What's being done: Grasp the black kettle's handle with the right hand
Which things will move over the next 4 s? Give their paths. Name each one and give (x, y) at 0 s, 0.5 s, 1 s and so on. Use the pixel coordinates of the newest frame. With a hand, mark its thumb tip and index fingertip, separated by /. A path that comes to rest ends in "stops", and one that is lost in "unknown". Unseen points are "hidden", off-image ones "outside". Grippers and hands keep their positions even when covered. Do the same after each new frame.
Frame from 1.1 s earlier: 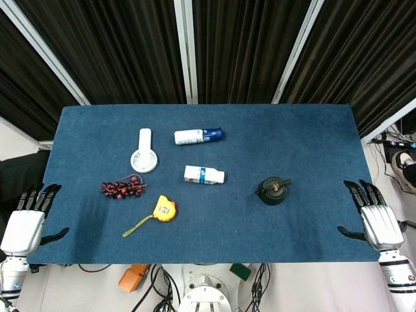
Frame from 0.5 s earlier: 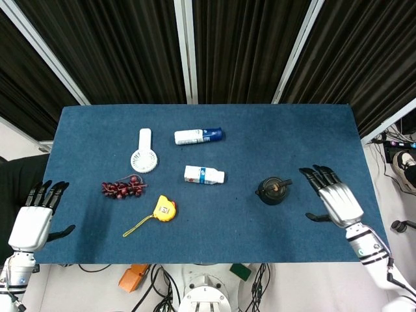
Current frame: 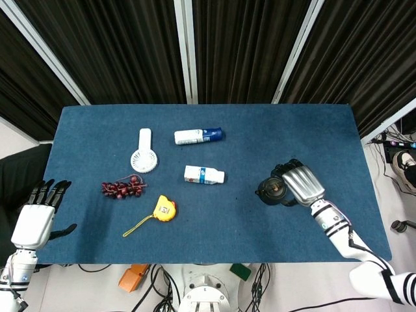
right robot hand: (283, 203)/(272, 174) (279, 203)/(268, 176) (276, 206)/(270, 184) (275, 209)/(268, 189) (271, 208)/(266, 190) (269, 202)/(268, 187) (261, 199)/(268, 187) (268, 196)/(270, 186) (271, 198)/(270, 185)

